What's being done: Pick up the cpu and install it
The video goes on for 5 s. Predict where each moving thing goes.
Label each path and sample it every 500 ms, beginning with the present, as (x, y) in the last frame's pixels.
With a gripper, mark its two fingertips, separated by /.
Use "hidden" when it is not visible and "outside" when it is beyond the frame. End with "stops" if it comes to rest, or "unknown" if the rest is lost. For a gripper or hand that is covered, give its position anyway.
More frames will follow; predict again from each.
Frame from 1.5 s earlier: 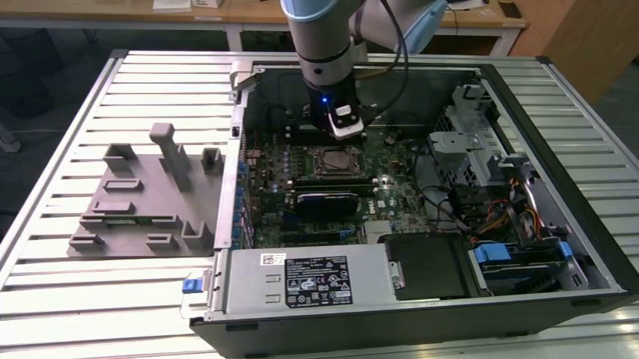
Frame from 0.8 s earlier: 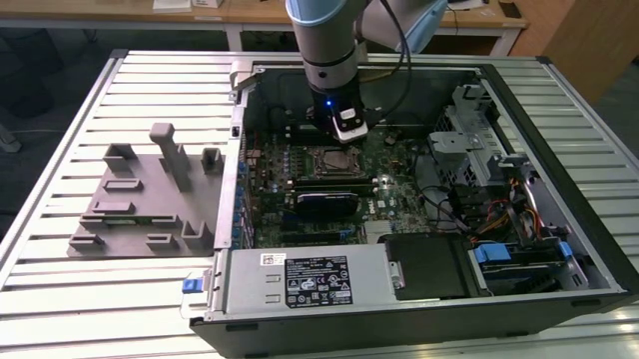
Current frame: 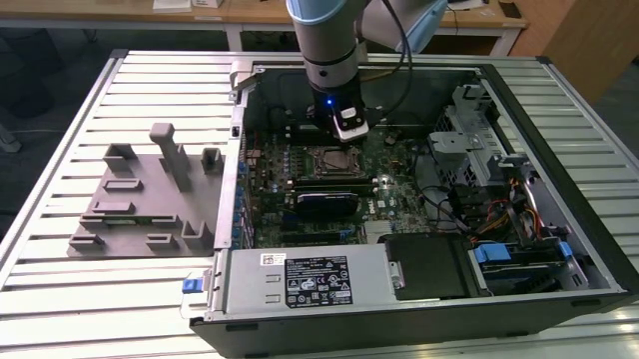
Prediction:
gripper: (345, 147)/(345, 147) (346, 144)/(345, 144) (346, 143)/(346, 143) (345, 144)/(345, 144) (342, 146)/(342, 146) (341, 149)/(341, 149) (339, 152)/(339, 152) (338, 154)/(338, 154) (338, 158)/(338, 158) stops

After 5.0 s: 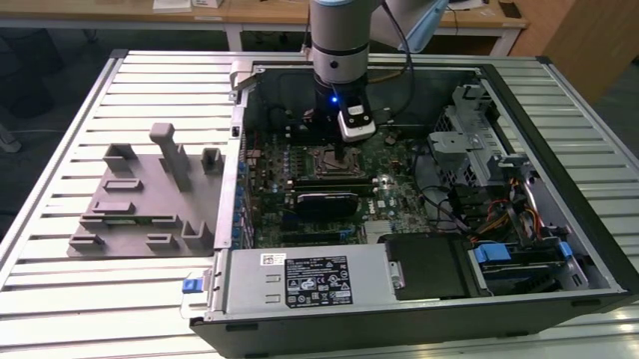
gripper: (339, 161)/(338, 161) (339, 159)/(339, 159) (340, 155)/(339, 155) stops

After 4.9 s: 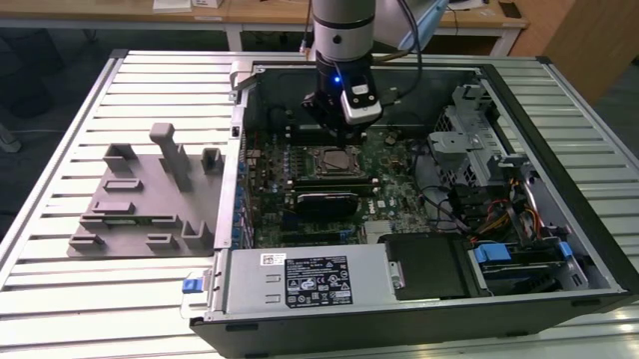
gripper: (341, 150)/(341, 149) (342, 153)/(341, 153) (342, 156)/(342, 156) (343, 159)/(342, 159) (343, 160)/(342, 160) (343, 164)/(342, 164) (341, 167)/(340, 167) (338, 167)/(338, 167) (335, 168)/(335, 168) (333, 169)/(332, 169) (331, 172)/(331, 172)

